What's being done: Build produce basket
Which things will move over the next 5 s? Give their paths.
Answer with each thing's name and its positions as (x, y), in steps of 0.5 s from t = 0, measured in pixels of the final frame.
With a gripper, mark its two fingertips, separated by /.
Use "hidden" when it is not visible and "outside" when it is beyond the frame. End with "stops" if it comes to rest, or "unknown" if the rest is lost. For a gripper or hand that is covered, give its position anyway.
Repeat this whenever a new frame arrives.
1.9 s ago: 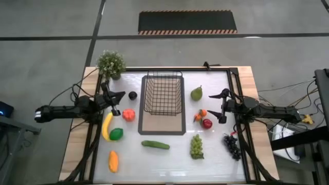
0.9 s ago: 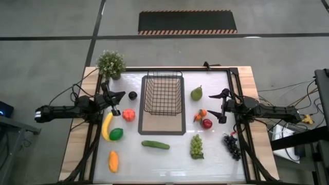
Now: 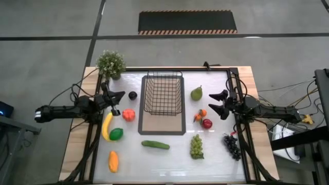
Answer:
robot's left gripper: (127, 94)/(127, 94) (123, 90)/(123, 90) (129, 90)/(129, 90) (148, 97)/(148, 97) (159, 122)/(159, 122) (157, 142)/(157, 142) (157, 143)/(157, 143) (145, 136)/(145, 136) (118, 142)/(118, 142) (110, 146)/(110, 146) (142, 148)/(142, 148)
robot's right gripper: (207, 106)/(208, 97) (207, 105)/(209, 95) (209, 105)/(209, 94) (213, 115)/(210, 101) stops

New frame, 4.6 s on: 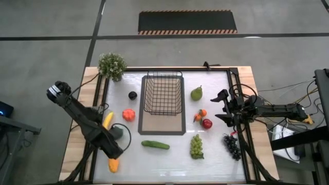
green cucumber: (156, 145) (156, 145) (156, 145) (156, 145) (156, 145) (157, 144) (162, 142) (166, 110) (166, 86) stops
robot's left gripper: (114, 147)/(114, 147) (147, 147)/(147, 147) (153, 145)/(153, 148) (154, 142)/(153, 150) (154, 141)/(154, 148) (154, 143)/(154, 147) (161, 141)/(160, 144) (165, 106)/(165, 110) (163, 80)/(163, 84) (161, 83)/(161, 86) (162, 82)/(162, 86)

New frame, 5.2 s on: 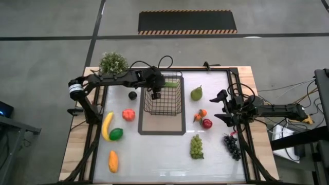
green cucumber: (164, 84) (163, 92) stops
green pear: (196, 94) (196, 94) (196, 94) (196, 94) (196, 94) (196, 94) (196, 94) (197, 94) (197, 91) (193, 88) (176, 90)
robot's left gripper: (162, 82)/(162, 87) (161, 81)/(162, 88) (166, 92)/(166, 100) (163, 110)/(161, 119) (154, 102)/(155, 111) (153, 101)/(153, 111) (153, 101)/(153, 111) (153, 101)/(153, 111) (153, 102)/(154, 111) (153, 102)/(153, 111) (149, 101)/(150, 111)
robot's right gripper: (211, 115)/(207, 103) (211, 115)/(207, 103) (208, 114)/(205, 102) (204, 115)/(201, 105) (199, 100)/(204, 93) (195, 89)/(205, 84) (193, 90)/(202, 84) (194, 90)/(201, 86) (196, 88)/(199, 86) (194, 81)/(197, 78) (175, 88)/(178, 84)

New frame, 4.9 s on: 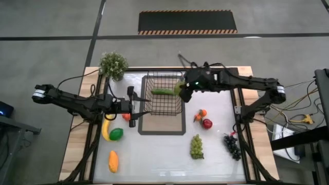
green pear: (179, 88) (162, 95) (159, 97) (160, 99) stops
robot's right gripper: (179, 86)/(182, 82) (162, 92)/(164, 87) (157, 95)/(159, 91) (157, 98)/(159, 94) (157, 99)/(159, 94) (157, 99)/(161, 92) (167, 101)/(170, 93) (185, 114)/(188, 107) (197, 113)/(202, 107) (196, 112)/(201, 107) (199, 110)/(199, 110)

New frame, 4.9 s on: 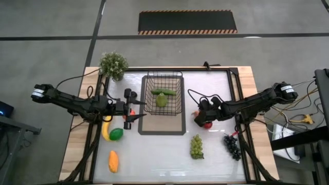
small oranges with leaves: (199, 115) (199, 113) (195, 105) (185, 95) (168, 87) (161, 84) (158, 83) (159, 84) stops
robot's left gripper: (147, 104)/(147, 114) (147, 105)/(147, 114) (139, 98)/(140, 108) (138, 99)/(139, 108) (137, 98)/(138, 108) (137, 98)/(138, 108) (137, 98)/(138, 108) (137, 98)/(138, 108) (137, 98)/(138, 108) (138, 100)/(138, 109) (148, 111)/(146, 120)
robot's right gripper: (198, 111)/(199, 110) (198, 110)/(198, 110) (196, 102)/(196, 102) (186, 91)/(186, 91) (168, 82)/(168, 82) (159, 78)/(159, 78) (157, 79)/(157, 79) (156, 79)/(157, 79) (157, 79)/(159, 76) (167, 91)/(168, 88) (178, 113)/(178, 111)

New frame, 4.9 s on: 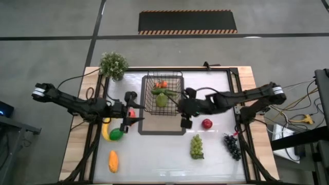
red-orange pomegranate: (129, 115) (129, 115) (129, 115) hidden hidden hidden hidden (133, 110) (139, 113) (140, 114) (140, 115)
robot's left gripper: (146, 109)/(145, 118) (142, 110)/(145, 116) (130, 116)/(135, 120) (124, 112)/(133, 119) (125, 112)/(135, 119) (124, 110)/(134, 117) (125, 111)/(134, 116) (128, 108)/(136, 114) (132, 100)/(139, 108) (134, 110)/(141, 118) (135, 113)/(142, 121)
robot's right gripper: (176, 110)/(176, 108) (187, 120)/(187, 117) (190, 123)/(189, 119) (191, 124)/(190, 117) stops

